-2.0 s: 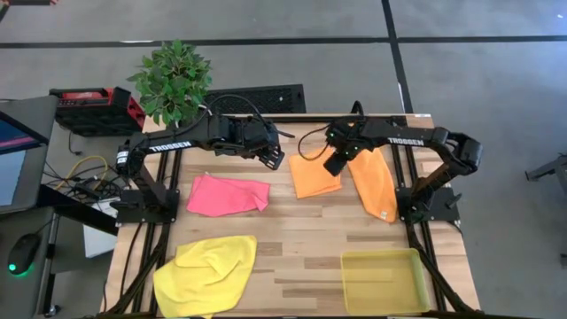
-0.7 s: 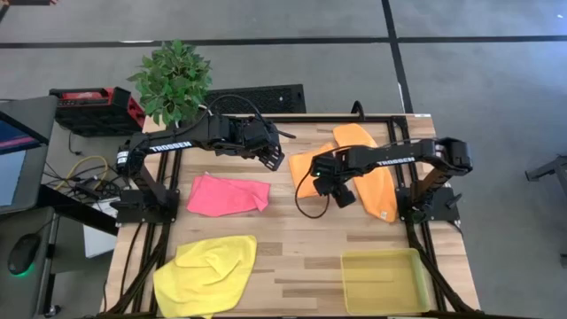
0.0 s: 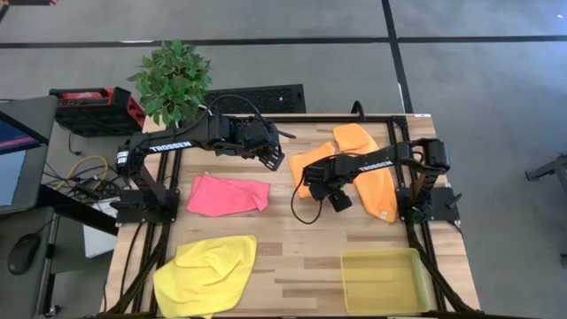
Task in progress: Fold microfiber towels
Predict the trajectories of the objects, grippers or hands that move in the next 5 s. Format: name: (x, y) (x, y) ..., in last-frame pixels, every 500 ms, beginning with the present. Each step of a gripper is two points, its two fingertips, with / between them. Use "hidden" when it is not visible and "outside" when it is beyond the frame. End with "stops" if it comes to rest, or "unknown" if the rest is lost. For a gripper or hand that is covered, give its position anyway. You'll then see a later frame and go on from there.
folded orange towel: (315, 171) (316, 172) (330, 189) (346, 213) (356, 236) (365, 250) (375, 264) (378, 270) (379, 275) stops
robot's left gripper: (262, 144)/(271, 150) (262, 144)/(271, 150) (263, 147)/(272, 153) (274, 163)/(280, 172) (283, 184)/(286, 195) (284, 183)/(287, 193) (284, 185)/(287, 195) (284, 185)/(287, 195) (284, 185)/(287, 195) (287, 200)/(287, 211) (287, 199)/(287, 211)
robot's right gripper: (333, 193)/(327, 182) (329, 188)/(329, 187) (349, 197)/(349, 196) (361, 216)/(361, 216) (378, 240)/(377, 239) (391, 251)/(391, 251) (393, 282)/(393, 282) (395, 299)/(395, 298) (394, 302)/(394, 301) stops

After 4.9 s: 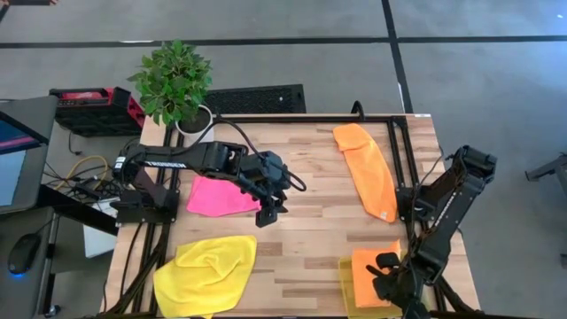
robot's left gripper: (287, 200)/(287, 211) (287, 199)/(287, 210) (287, 199)/(287, 210) (287, 199)/(287, 210) (286, 199)/(286, 210) (268, 198)/(270, 210) (233, 188)/(238, 199) (215, 186)/(223, 193) (217, 188)/(225, 194) stops
robot's right gripper: (392, 303)/(391, 300) (392, 306)/(387, 295) (384, 299)/(377, 283) (371, 282)/(367, 268) (368, 283)/(365, 269) (354, 257)/(353, 243) (317, 219)/(317, 204) (277, 201)/(277, 187) (254, 206)/(255, 193) stops

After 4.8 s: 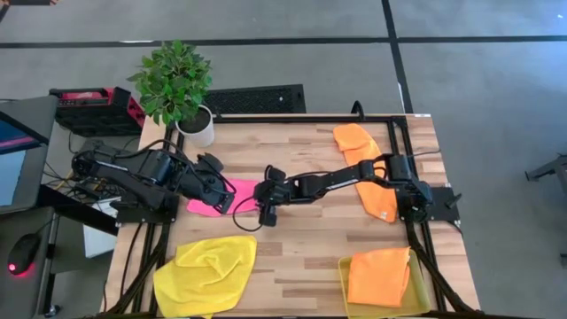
pink towel: (228, 196) (230, 197) (233, 197) (235, 198) (234, 198) (234, 198) (235, 198) (236, 198) (239, 198) (248, 201) (250, 201)
robot's left gripper: (220, 186)/(228, 192) (222, 186)/(230, 192) (222, 186)/(230, 192) (222, 186)/(230, 193) (222, 189)/(230, 197) (222, 189)/(230, 196) (222, 189)/(230, 196) (224, 189)/(232, 197) (224, 189)/(232, 197) (225, 196)/(232, 203) (236, 186)/(243, 191)
robot's right gripper: (256, 206)/(258, 194) (262, 206)/(265, 195) (270, 206)/(271, 200) (272, 205)/(273, 203) (273, 216)/(274, 207) (274, 212)/(275, 202) (272, 211)/(273, 203) (276, 211)/(277, 205) (280, 208)/(280, 208) (282, 202)/(282, 202) (283, 200)/(283, 200)

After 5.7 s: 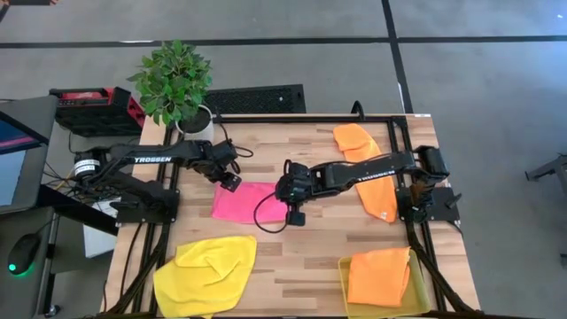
robot's left gripper: (224, 181)/(231, 185) (226, 176)/(233, 180) (226, 177)/(233, 182) (229, 178)/(236, 183) (228, 182)/(235, 186) (231, 186)/(235, 189) (237, 180)/(237, 180) (234, 185)/(234, 185) stops

